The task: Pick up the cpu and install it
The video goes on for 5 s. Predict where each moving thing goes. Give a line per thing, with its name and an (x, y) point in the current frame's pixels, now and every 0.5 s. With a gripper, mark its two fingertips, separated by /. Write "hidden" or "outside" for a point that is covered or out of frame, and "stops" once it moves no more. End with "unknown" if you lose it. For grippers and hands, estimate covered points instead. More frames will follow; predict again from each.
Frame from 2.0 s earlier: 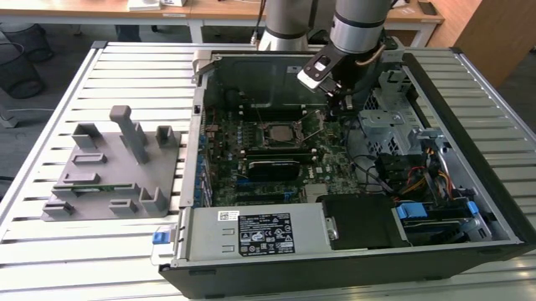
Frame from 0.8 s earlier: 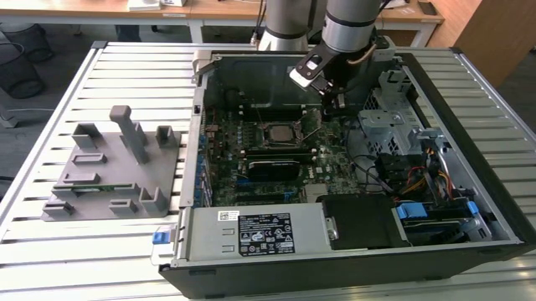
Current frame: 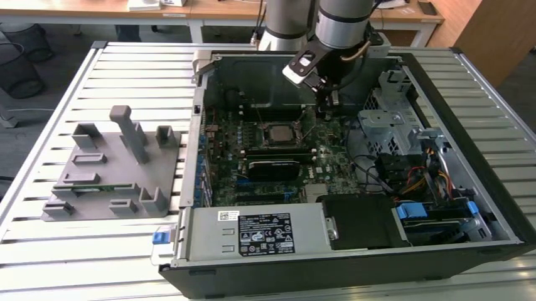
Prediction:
metal CPU socket retention plate: (307, 122) (302, 121) (295, 123) (283, 131) stops
gripper: (319, 120)/(319, 120) (315, 119)/(315, 119) (307, 119)/(307, 119) (299, 119)/(299, 119) (292, 121)/(292, 121) (286, 122)/(285, 122) (283, 124)/(282, 123) (278, 126)/(278, 126) (275, 128)/(275, 128) (273, 130)/(273, 130) (271, 132)/(271, 132)

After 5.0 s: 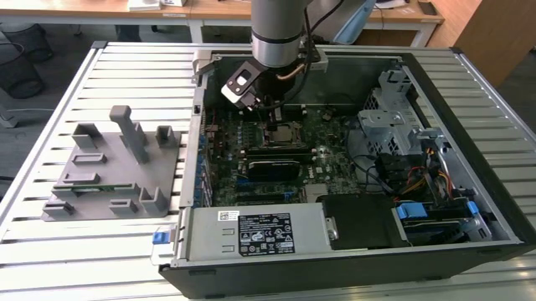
gripper: (271, 132)/(271, 132) (270, 134)/(270, 134) (270, 136)/(270, 136) (270, 137)/(270, 137) (272, 138)/(272, 137) (274, 138)/(274, 138) (276, 137)/(276, 137) (277, 133)/(277, 133) (281, 133)/(281, 133) (283, 133)/(283, 133) (285, 133)/(285, 133)

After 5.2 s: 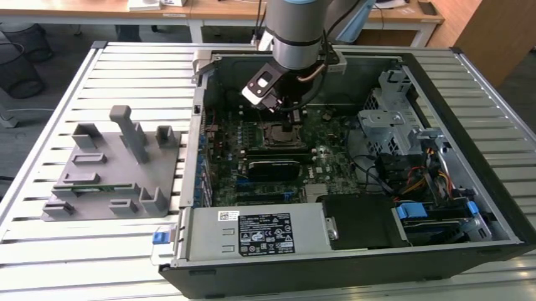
gripper: (286, 133)/(286, 133) (287, 133)/(286, 133) (287, 129)/(287, 128) (288, 122)/(288, 121) (289, 115)/(289, 115) stops

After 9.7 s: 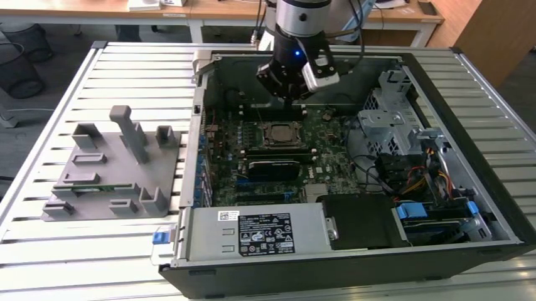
gripper: (286, 114)/(286, 114) (286, 114)/(286, 114) (285, 114)/(285, 114) (280, 114)/(280, 114) (275, 114)/(275, 114) (271, 114)/(271, 114) (264, 115)/(263, 115) (258, 115)/(258, 115) (254, 116)/(254, 116) stops

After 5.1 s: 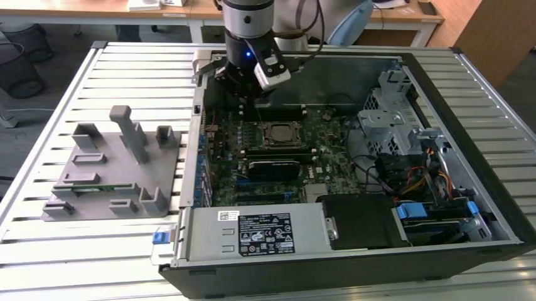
thin metal socket lever: (259, 116) (259, 116) (259, 116) (260, 115) (266, 116) (273, 116) stops
gripper: (251, 113)/(250, 113) (250, 111)/(250, 111) (250, 109)/(250, 109) (252, 109)/(252, 109) (259, 108)/(259, 108) (267, 108)/(266, 108) (269, 107)/(268, 107) (269, 107)/(269, 107) (270, 108)/(270, 108) stops

